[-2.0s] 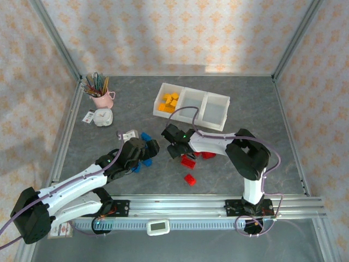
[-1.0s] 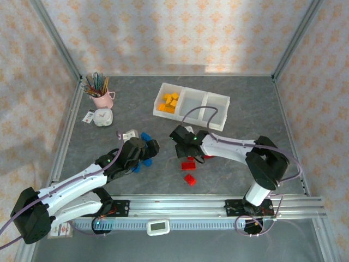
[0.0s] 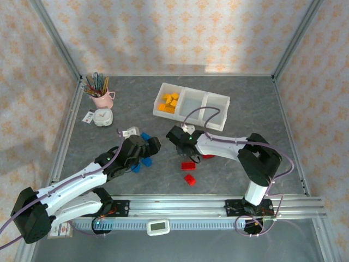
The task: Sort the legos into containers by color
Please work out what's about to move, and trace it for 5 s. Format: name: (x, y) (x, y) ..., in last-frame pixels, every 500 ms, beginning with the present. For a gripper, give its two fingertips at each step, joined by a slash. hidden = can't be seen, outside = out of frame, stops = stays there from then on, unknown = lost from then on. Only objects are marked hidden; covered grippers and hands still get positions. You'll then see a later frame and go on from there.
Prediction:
long red lego brick: hidden (195, 147) (195, 147) (195, 147) (195, 148) (196, 150) (197, 154) (195, 152) (192, 118) (189, 110) (186, 111)
robot's left gripper: (139, 147)/(156, 141) (144, 134)/(162, 128) (146, 132)/(163, 126) (147, 135)/(164, 128) (148, 141)/(165, 135) (148, 142)/(164, 136) (148, 143)/(164, 136) (148, 142)/(164, 136) (148, 132)/(165, 126) (144, 128)/(162, 121) (147, 128)/(164, 122)
robot's right gripper: (184, 148)/(190, 148) (185, 107)/(190, 107) (186, 102)/(195, 102) (181, 129)/(192, 127) (181, 143)/(193, 140) (185, 148)/(197, 144) (189, 149)/(197, 146) (191, 148)/(195, 146) (186, 107)/(191, 106) (188, 95)/(196, 95) (197, 101)/(209, 103)

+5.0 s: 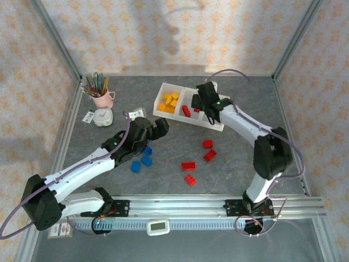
small red lego brick: (207, 144) (207, 144) (207, 144) (202, 140) (198, 137) hidden hidden hidden (190, 102) stops
robot's left gripper: (147, 128)/(164, 122) (159, 136)/(176, 132) (162, 138)/(179, 133) (161, 137)/(178, 133) (161, 134)/(178, 129) (154, 123)/(172, 118) (155, 122)/(172, 117) (165, 136)/(182, 133) (167, 143)/(184, 141) stops
robot's right gripper: (197, 100)/(209, 102) (206, 129)/(221, 132) (199, 137)/(213, 139) (200, 140)/(206, 141) (194, 113)/(200, 114) (192, 97)/(198, 98) (190, 96)/(202, 97) (206, 122)/(221, 126) (208, 149)/(225, 154) (204, 151)/(215, 155) (208, 152)/(212, 154)

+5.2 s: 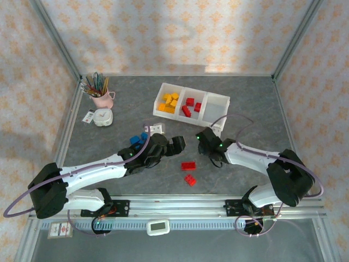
robot's left gripper: (164, 142)/(182, 139) (152, 131)/(168, 125) (148, 127)/(164, 120) (150, 126)/(166, 120) (153, 138)/(170, 133) (148, 145)/(164, 139) (146, 147)/(162, 140) (145, 146)/(161, 140) (142, 130)/(159, 124) (144, 128)/(161, 121) (144, 131)/(161, 125)
robot's right gripper: (203, 146)/(208, 147) (189, 110)/(194, 111) (189, 94)/(195, 96) (189, 102)/(201, 104) (189, 133)/(204, 133) (182, 159)/(201, 159) (184, 166)/(198, 165) (181, 158)/(193, 157) (185, 110)/(196, 111) (184, 97)/(198, 97) (186, 118)/(202, 117)

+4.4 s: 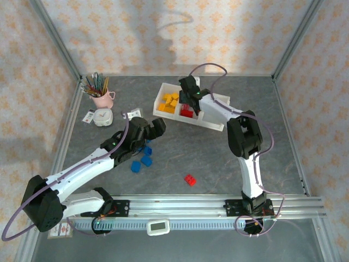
studded red lego brick: (190, 180) (190, 180) (190, 180) hidden hidden hidden (189, 106) stops
robot's left gripper: (144, 128)/(161, 122) (145, 129)/(162, 123) (149, 144)/(165, 139) (143, 148)/(159, 142) (142, 148)/(158, 142) (140, 139)/(157, 132) (137, 129)/(155, 122) (136, 127)/(153, 120) (122, 140)/(140, 132) (115, 147)/(132, 137) (114, 148)/(130, 137)
robot's right gripper: (184, 97)/(197, 97) (187, 112)/(203, 111) (183, 154)/(199, 150) (181, 181)/(195, 174) (188, 179)/(193, 177) (184, 134)/(189, 134) (188, 97)/(197, 98) (177, 108)/(190, 107) (158, 144)/(172, 139) (147, 165)/(158, 158) (146, 164)/(152, 159)

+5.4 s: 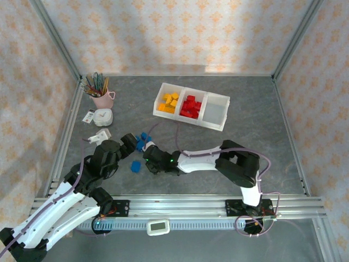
blue lego brick: hidden (179, 135) hidden hidden (215, 112) stops
robot's left gripper: (115, 147)/(131, 137) (132, 140)/(149, 132) (150, 130)/(166, 123) (149, 126)/(165, 120) (131, 131)/(148, 124) (118, 141)/(134, 131) (116, 143)/(132, 133) (116, 144)/(133, 134) (121, 142)/(138, 133) (138, 129)/(156, 122) (142, 125)/(159, 119)
robot's right gripper: (150, 163)/(154, 160) (178, 140)/(183, 139) (213, 107)/(219, 108) (207, 103)/(217, 105) (174, 125)/(187, 122) (149, 149)/(162, 143) (145, 152)/(154, 146) (147, 149)/(152, 146) (162, 139)/(167, 137) (212, 104)/(218, 106) (210, 102)/(222, 104)

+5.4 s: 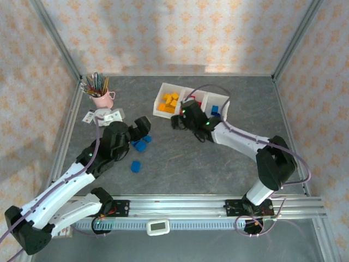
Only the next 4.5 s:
blue lego brick: (140, 146) (140, 146) hidden hidden hidden hidden hidden (214, 119) stops
robot's left gripper: (128, 127)/(145, 119) (108, 139)/(124, 128) (105, 143)/(121, 131) (105, 143)/(122, 132) (118, 136)/(136, 127) (139, 126)/(157, 120) (140, 124)/(158, 118) (131, 124)/(148, 117) (116, 138)/(132, 129) (110, 142)/(126, 131)
robot's right gripper: (175, 119)/(189, 118) (141, 149)/(153, 143) (133, 148)/(144, 141) (138, 147)/(144, 143) (166, 129)/(173, 127) (209, 105)/(216, 106) (207, 101)/(218, 103) (185, 106)/(199, 106) (150, 137)/(163, 131) (142, 138)/(151, 132)

